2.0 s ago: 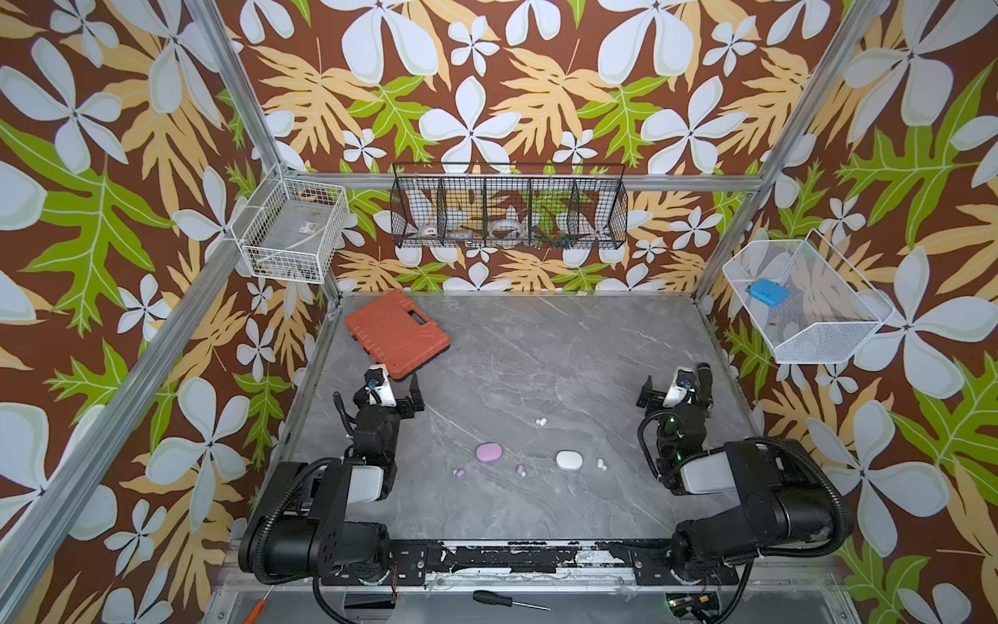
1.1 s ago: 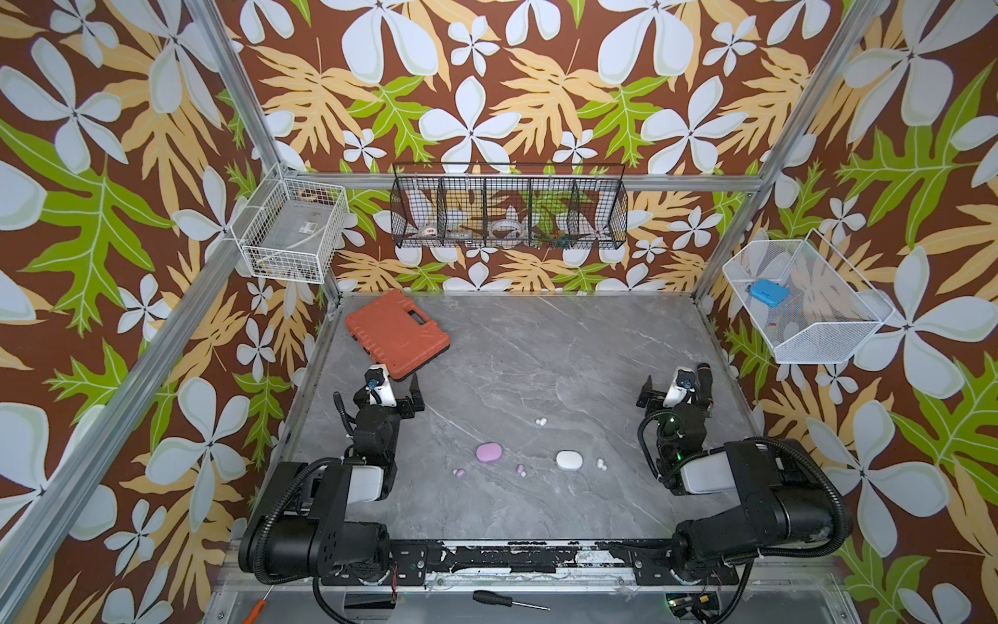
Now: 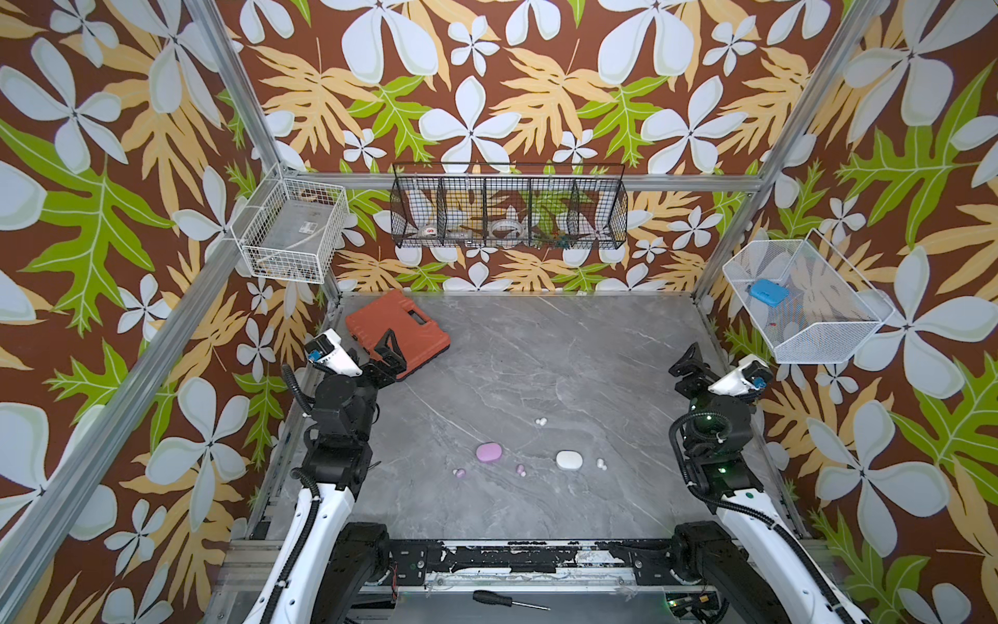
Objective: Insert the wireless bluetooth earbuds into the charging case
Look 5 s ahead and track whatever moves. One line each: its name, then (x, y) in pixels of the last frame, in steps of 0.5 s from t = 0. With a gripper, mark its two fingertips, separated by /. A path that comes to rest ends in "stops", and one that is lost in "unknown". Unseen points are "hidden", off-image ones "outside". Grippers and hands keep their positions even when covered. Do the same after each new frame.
robot's left gripper: (355, 350)/(391, 332) (403, 415)/(431, 393) (431, 452)/(468, 430) (449, 457)/(488, 437) (423, 433)/(462, 411) (348, 409)/(392, 384) (317, 421)/(357, 390) stops
robot's right gripper: (692, 345)/(730, 370) (633, 365)/(668, 383) (606, 412)/(648, 419) (600, 419)/(642, 422) (551, 434)/(594, 431) (494, 453)/(537, 448) (464, 461)/(505, 451) (472, 458)/(507, 449) stops

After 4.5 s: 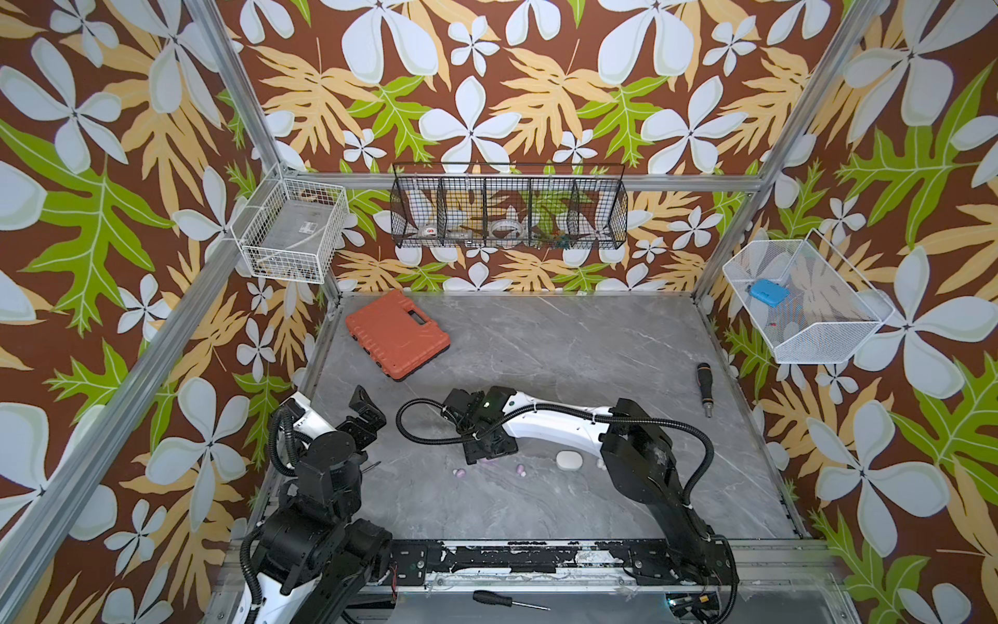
robot's left gripper: (321, 418)/(362, 388) (322, 418)/(363, 388) (322, 418)/(363, 388) (323, 417)/(364, 388) (362, 406)/(406, 393) (417, 397)/(458, 420) (454, 418)/(480, 459) (475, 415)/(495, 459) (490, 416)/(505, 458) (494, 420)/(505, 452) (495, 423)/(504, 449)
robot's right gripper: (474, 456)/(502, 449) (476, 457)/(502, 450) (478, 457)/(502, 451) (479, 457)/(502, 452) (484, 450)/(507, 445) (500, 439)/(523, 434) (503, 431)/(526, 426) (499, 436)/(522, 430) (494, 441)/(515, 435) (488, 444)/(508, 438) (486, 445)/(507, 438)

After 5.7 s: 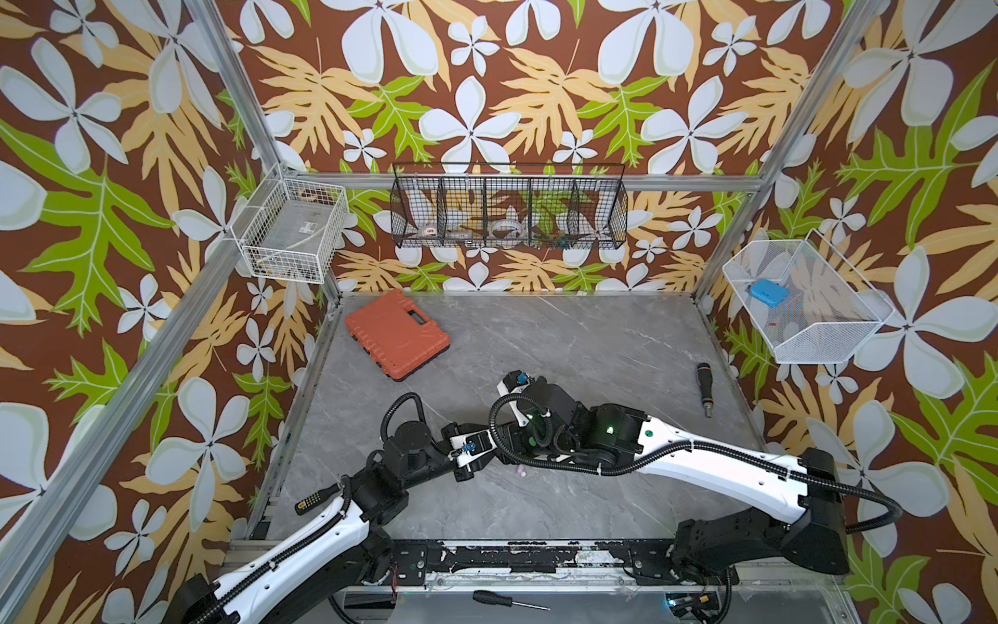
pink earbud charging case: hidden hidden hidden (496, 435) (498, 449) (500, 462) stops
robot's left gripper: (496, 425)/(503, 446) (496, 426)/(503, 445) (497, 421)/(504, 441) (496, 426)/(504, 446) (505, 454)/(511, 471) (505, 462)/(509, 481) (506, 466)/(508, 486) stops
robot's right gripper: (485, 444)/(505, 437) (484, 444)/(506, 436) (482, 444)/(520, 431) (515, 441)/(547, 418) (522, 478)/(543, 440) (511, 485)/(531, 445) (508, 482)/(528, 442) (508, 478)/(529, 439) (509, 472)/(531, 433) (511, 465)/(532, 429) (507, 461)/(517, 443)

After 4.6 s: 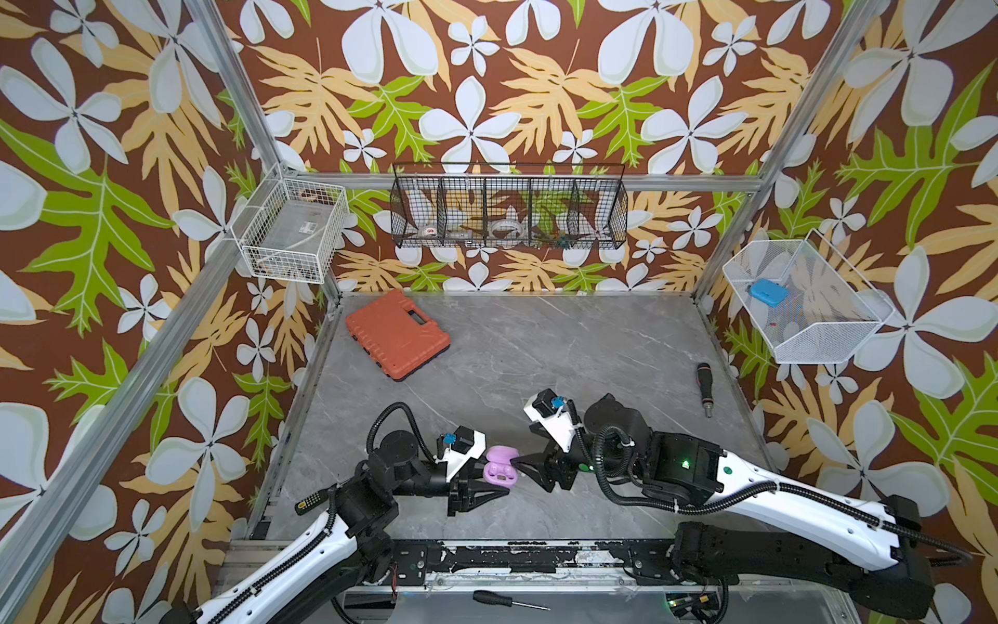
pink earbud charging case: (501, 466) (501, 467) (501, 468) (502, 464) (507, 444) (511, 424) (502, 418) (492, 413) (486, 414) stops
robot's left gripper: (506, 470)/(508, 490) (506, 471)/(508, 491) (506, 471)/(508, 492) (507, 475)/(508, 495) (504, 461)/(508, 494) (483, 434)/(500, 481) (366, 402)/(411, 391) (350, 412)/(396, 396) stops
robot's right gripper: (511, 462)/(529, 432) (506, 463)/(513, 447) (503, 464)/(507, 455) (505, 461)/(506, 460) (505, 460)/(506, 458) (519, 416)/(521, 414) (512, 405)/(513, 403) (495, 402)/(496, 399) (489, 403)/(490, 401) (486, 406)/(486, 404) (486, 410)/(486, 408)

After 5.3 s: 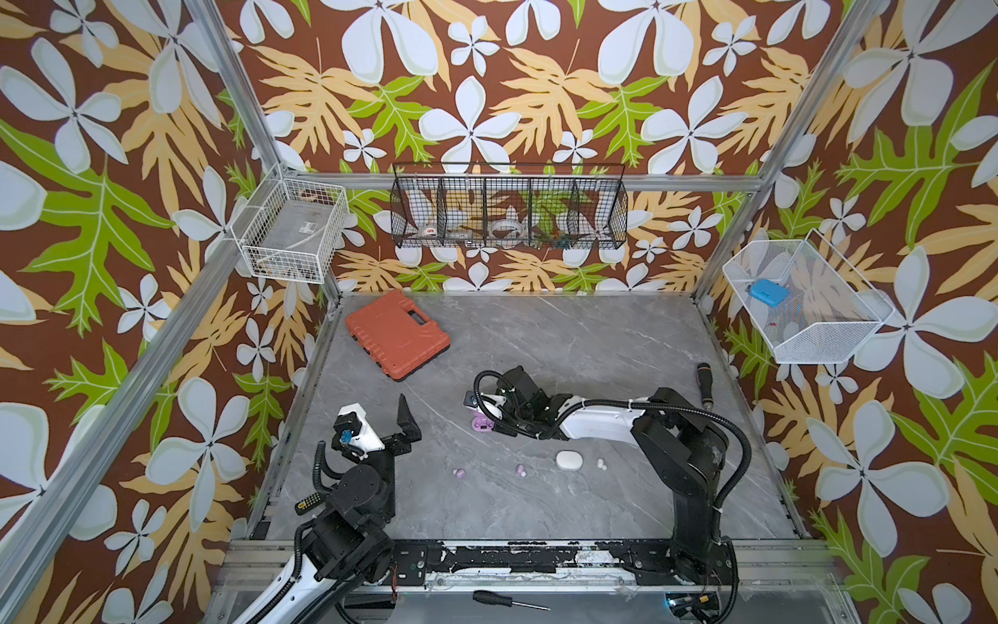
robot's left gripper: (356, 409)/(403, 397) (358, 409)/(404, 397) (358, 409)/(404, 397) (363, 404)/(410, 395) (386, 399)/(433, 397) (387, 404)/(433, 402) (390, 404)/(436, 403) stops
robot's right gripper: (486, 411)/(487, 409) (485, 414)/(486, 410) (485, 415)/(487, 407) (486, 411)/(501, 378) (500, 446)/(529, 425) (504, 481)/(529, 479) (496, 493)/(518, 491) (502, 490)/(521, 488) (510, 486)/(524, 484) (515, 481)/(526, 479) (516, 478)/(526, 477)

